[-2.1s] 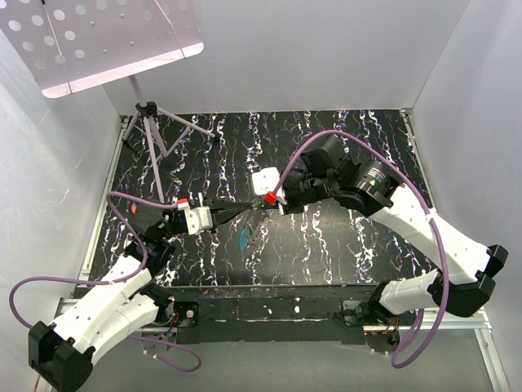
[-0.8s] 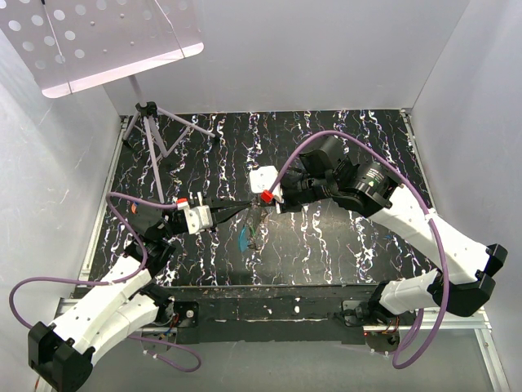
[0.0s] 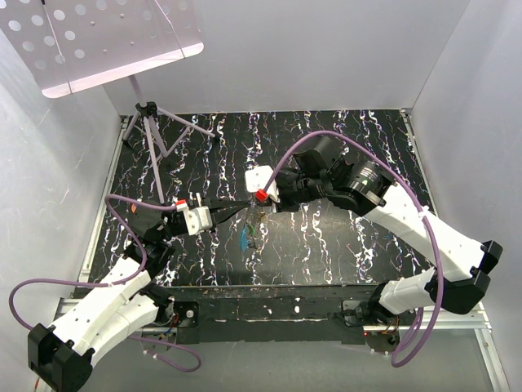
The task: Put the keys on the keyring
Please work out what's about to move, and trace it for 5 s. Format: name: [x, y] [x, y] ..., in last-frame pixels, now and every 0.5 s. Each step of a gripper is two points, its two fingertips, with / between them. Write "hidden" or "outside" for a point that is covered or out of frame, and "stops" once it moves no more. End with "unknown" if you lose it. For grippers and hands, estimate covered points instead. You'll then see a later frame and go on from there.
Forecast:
large keyring with colored tags: [252, 225] [252, 225] [251, 225] [250, 224] [250, 224] [251, 224] [251, 224] [251, 224] [251, 223] [246, 209] [240, 181]
black-headed key: [260, 204] [260, 204] [259, 204] [258, 204] [258, 203] [258, 203] [258, 203] [258, 204] [258, 203] [259, 193] [271, 167]
robot's left gripper: [251, 202]/[251, 202] [251, 202]/[251, 202] [250, 201]/[250, 201] [251, 201]/[251, 201] [250, 200]/[250, 200] [250, 199]/[250, 199] [250, 199]/[250, 199] [250, 199]/[250, 199] [249, 202]/[249, 202] [235, 178]/[235, 178] [246, 156]/[246, 156]
robot's right gripper: [258, 204]/[258, 204] [258, 204]/[258, 204] [258, 204]/[258, 204] [257, 205]/[257, 205] [257, 203]/[257, 203] [258, 200]/[258, 200] [257, 200]/[257, 200] [258, 200]/[258, 200] [257, 197]/[257, 197] [259, 176]/[259, 176] [275, 164]/[275, 164]

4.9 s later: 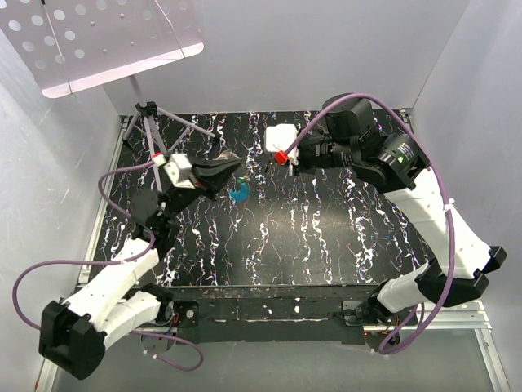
large keyring with colored tags: [236, 175] [258, 202] [255, 200] [260, 209] [260, 230] [260, 221] [262, 229] [260, 234] [257, 228] stops
black-headed key: [268, 167] [284, 170] [281, 172] [279, 177] [277, 188] [274, 200] [269, 204] hidden hidden hidden [263, 204]
robot's left gripper: [241, 160]/[241, 160] [251, 176]/[251, 176] [247, 178]/[247, 178] [254, 190]/[254, 190] [261, 202]/[261, 202] [261, 203]/[261, 203] [263, 212]/[263, 212] [262, 209]/[262, 209] stops
robot's right gripper: [272, 160]/[272, 160] [284, 161]/[284, 161] [283, 168]/[283, 168] [282, 170]/[282, 170] [279, 183]/[279, 183] [277, 192]/[277, 192] [273, 191]/[273, 191] [266, 209]/[266, 209] [268, 210]/[268, 210] [269, 201]/[269, 201] [265, 197]/[265, 197]

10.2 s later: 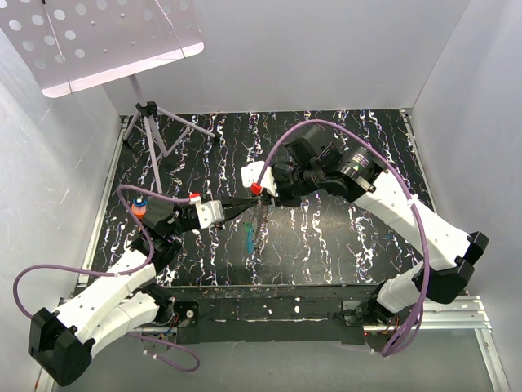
large keyring with colored tags: [256, 225] [257, 225] [257, 227] [257, 228] [256, 229] [255, 227] [253, 223] [252, 220] stops
robot's left gripper: [259, 202]/[259, 202] [259, 203]/[259, 203] [259, 203]/[259, 203] [260, 203]/[260, 203] [259, 202]/[259, 202] [257, 199]/[257, 199] [255, 193]/[255, 193] [254, 189]/[254, 189] [251, 183]/[251, 183] stops
robot's right gripper: [263, 203]/[263, 203] [264, 203]/[264, 203] [264, 205]/[264, 205] [264, 206]/[264, 206] [263, 206]/[263, 206] [262, 205]/[262, 205] [261, 200]/[261, 200] [260, 196]/[260, 196] [258, 191]/[258, 191] [257, 193]/[257, 190] [262, 198]/[261, 189]

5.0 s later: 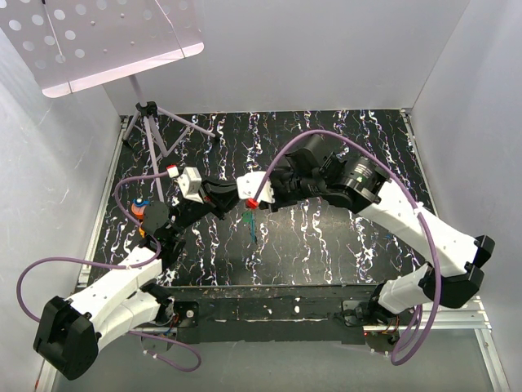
large keyring with colored tags: [252, 216] [255, 216] [255, 220] [255, 220] [255, 220] [255, 220] [255, 220] [254, 220] [256, 220] [262, 218] [268, 226]
black-headed key: hidden [257, 195] [259, 196] [260, 196] [261, 197] [263, 196] [263, 196] [263, 197] [265, 197] [273, 197] [279, 203]
robot's left gripper: [251, 183]/[251, 183] [253, 188]/[253, 188] [253, 191]/[253, 191] [253, 191]/[253, 191] [254, 190]/[254, 190] [254, 190]/[254, 190] [254, 190]/[254, 190] [253, 190]/[253, 190] [252, 188]/[254, 193] [242, 171]/[250, 189] [252, 184]/[255, 198]
robot's right gripper: [261, 198]/[260, 189] [275, 182]/[275, 168] [264, 193]/[263, 184] [259, 194]/[259, 187] [258, 195]/[258, 189] [257, 193]/[256, 189] [256, 192]/[256, 189] [255, 192]/[255, 192] [257, 191]/[257, 191] [264, 194]/[264, 194] [269, 202]/[269, 202]

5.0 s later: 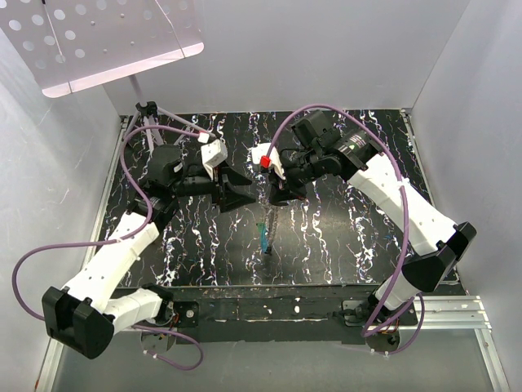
large keyring with colored tags: [268, 226] [268, 228] [267, 229] [267, 229] [268, 229] [267, 229] [266, 230] [261, 214] stops
black-headed key: [279, 203] [280, 205] [279, 205] [279, 205] [279, 205] [278, 205] [274, 207] [268, 188] [264, 186] stops
robot's left gripper: [252, 184]/[256, 198] [262, 195]/[262, 203] [266, 204]/[266, 209] [266, 201]/[267, 207] [267, 200]/[267, 205] [269, 205]/[269, 205] [266, 210]/[266, 210] [259, 185]/[259, 185] [256, 183]/[256, 183] stops
robot's right gripper: [269, 202]/[269, 202] [270, 204]/[270, 204] [269, 204]/[269, 204] [269, 204]/[269, 204] [269, 204]/[269, 204] [269, 204]/[269, 204] [269, 209]/[267, 195] [281, 197]/[276, 177] [279, 193]/[274, 172] [269, 196]/[265, 181] [266, 188]/[265, 183]

